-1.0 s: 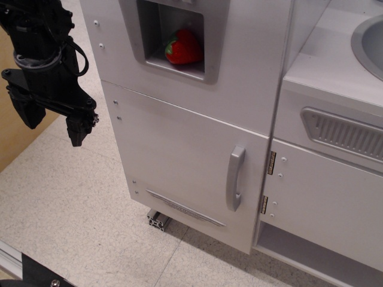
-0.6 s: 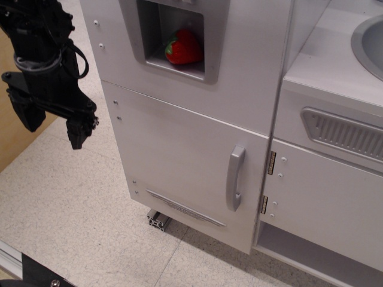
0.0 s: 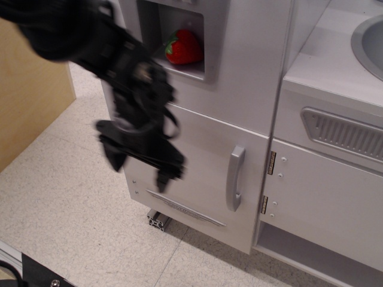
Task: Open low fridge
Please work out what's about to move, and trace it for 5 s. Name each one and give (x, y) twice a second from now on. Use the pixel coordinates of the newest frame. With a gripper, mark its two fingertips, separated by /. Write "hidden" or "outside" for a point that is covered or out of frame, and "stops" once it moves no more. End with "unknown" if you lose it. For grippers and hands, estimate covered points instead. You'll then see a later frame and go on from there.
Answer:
white lower fridge door: (187, 166) (187, 166) (187, 166) (187, 166) (186, 169) (172, 181) (172, 181) (172, 181) (172, 181) (160, 189) (121, 202)
black robot gripper: (117, 171)/(161, 192) (167, 168)/(209, 186) (199, 166)/(239, 185) (214, 171)/(237, 183) (215, 183)/(229, 191) (176, 198)/(195, 208) (141, 161)/(183, 185) (181, 144)/(223, 164) (209, 152)/(251, 173) (188, 185)/(227, 206) (134, 206)/(168, 233)

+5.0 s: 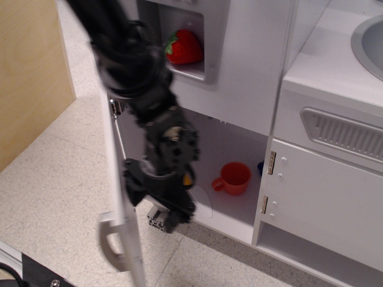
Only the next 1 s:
white lower fridge door: (121, 202) (83, 205) (68, 190)
black robot gripper: (134, 206)/(168, 233) (79, 203)/(109, 232) (44, 201)/(72, 230)

